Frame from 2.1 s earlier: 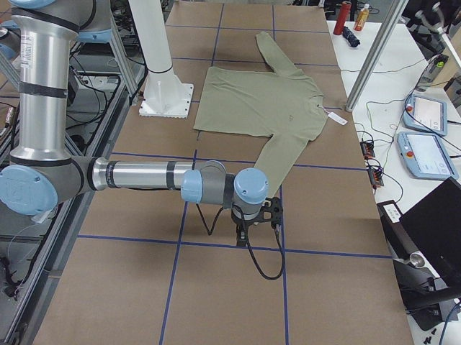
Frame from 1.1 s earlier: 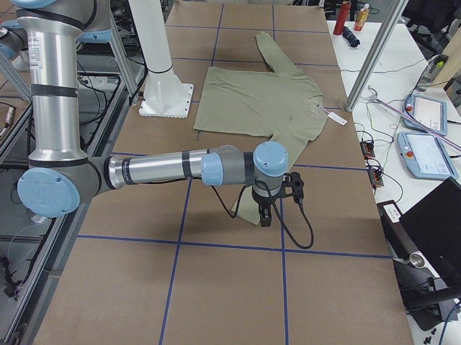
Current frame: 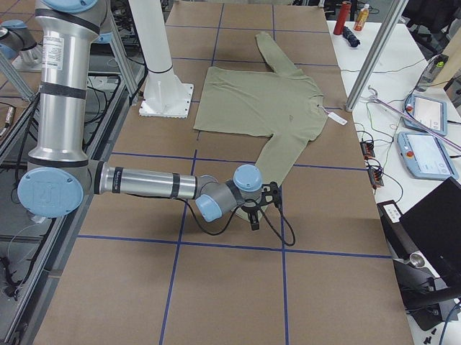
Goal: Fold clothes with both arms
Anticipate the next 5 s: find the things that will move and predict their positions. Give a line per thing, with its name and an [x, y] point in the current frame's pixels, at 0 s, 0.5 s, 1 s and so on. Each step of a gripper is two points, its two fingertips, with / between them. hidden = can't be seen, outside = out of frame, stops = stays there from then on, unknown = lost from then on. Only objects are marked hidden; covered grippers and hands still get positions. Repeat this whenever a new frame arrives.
robot's right gripper: [250, 204]/[254, 225] [246, 199]/[250, 219] [245, 202]/[248, 222] [244, 205]/[247, 225] [244, 207]/[247, 225] [244, 210]/[246, 222] [245, 212]/[246, 214] [247, 203]/[247, 203] [267, 173]/[267, 174] [286, 127]/[286, 128] [296, 88]/[296, 89]

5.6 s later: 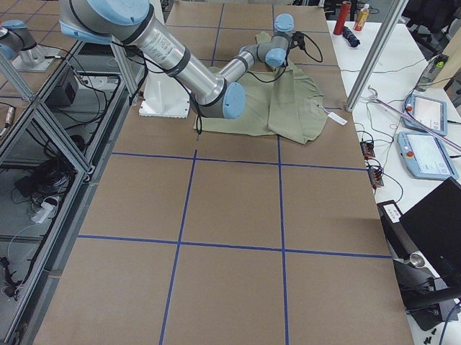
robot's left gripper: outside outside outside outside outside/[268, 5] [263, 12]/[264, 18] [261, 22]/[264, 27] [262, 27]/[265, 33] [261, 31]/[264, 37] [262, 33]/[264, 37] [264, 35]/[264, 36]
robot's right gripper: [281, 65]/[281, 65] [271, 62]/[271, 63] [264, 58]/[264, 59] [258, 54]/[261, 64] [266, 57]/[268, 69] [269, 84]/[272, 96] [271, 110]/[276, 124] [269, 119]/[275, 134] stops

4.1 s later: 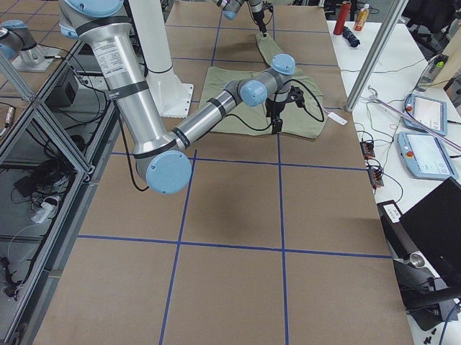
robot's left gripper: [261, 32]/[264, 37] [262, 34]/[264, 37] [264, 35]/[264, 36] [272, 34]/[272, 35] [279, 48]/[280, 49] [281, 73]/[281, 74] [274, 94]/[274, 94] [262, 109]/[264, 110] [259, 112]/[266, 117] [260, 99]/[266, 105] [256, 75]/[258, 82]
robot's right gripper: [268, 118]/[274, 133] [268, 117]/[273, 133] [268, 119]/[273, 135] [259, 130]/[263, 146] [250, 143]/[252, 160] [242, 154]/[244, 172] [241, 156]/[244, 174] [242, 154]/[244, 173] [243, 152]/[245, 170] [245, 141]/[245, 159] [236, 130]/[234, 146]

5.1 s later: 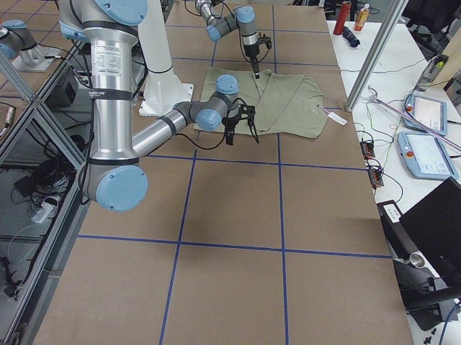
robot's left gripper: [255, 72]/[257, 79] [250, 57]/[250, 65] [249, 54]/[248, 62] stops
robot's right gripper: [233, 129]/[231, 145] [212, 119]/[208, 134] [197, 119]/[194, 133] [197, 118]/[193, 131] [198, 120]/[195, 132] [200, 121]/[198, 133] [200, 121]/[198, 130] [201, 122]/[199, 129] [201, 123]/[199, 131] [200, 125]/[199, 130] [200, 125]/[200, 126]

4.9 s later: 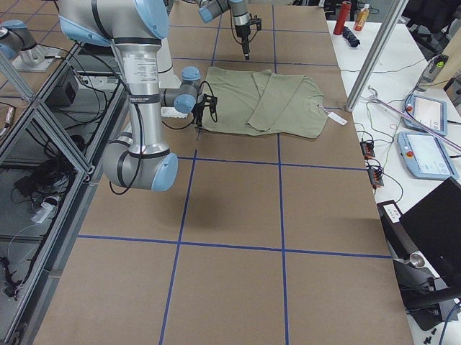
robot's left gripper: [248, 53]/[247, 60] [243, 54]/[244, 61] [229, 60]/[230, 67] [215, 65]/[217, 73] [213, 65]/[214, 73] [212, 66]/[214, 73] [211, 67]/[212, 74] [210, 68]/[211, 74] [210, 70]/[210, 73] [210, 71]/[210, 71] [207, 65]/[208, 65]
robot's right gripper: [200, 126]/[200, 126] [201, 118]/[201, 118] [202, 116]/[202, 116] [203, 116]/[203, 116] [203, 115]/[203, 116] stops

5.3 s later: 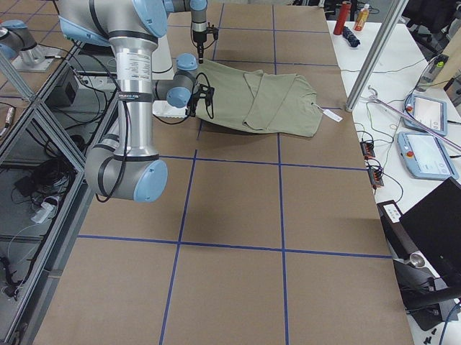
olive green long-sleeve shirt: [254, 101] [245, 101] [238, 102] [245, 104] [252, 105] [259, 106] [261, 106] [264, 106] stops
robot's left gripper: [201, 63]/[201, 63] [190, 59]/[190, 59] [189, 57]/[189, 57] [206, 55]/[206, 55] [227, 55]/[227, 55] [245, 52]/[245, 53] [259, 58]/[259, 59] [272, 63]/[272, 63] [277, 67]/[278, 67] [281, 68]/[281, 68] [283, 68]/[283, 69]
robot's right gripper: [194, 116]/[194, 116] [173, 110]/[173, 110] [175, 110]/[174, 110] [202, 108]/[202, 108] [234, 104]/[234, 105] [259, 104]/[259, 104] [275, 113]/[275, 113] [286, 124]/[285, 125] [291, 125]/[290, 126] stops

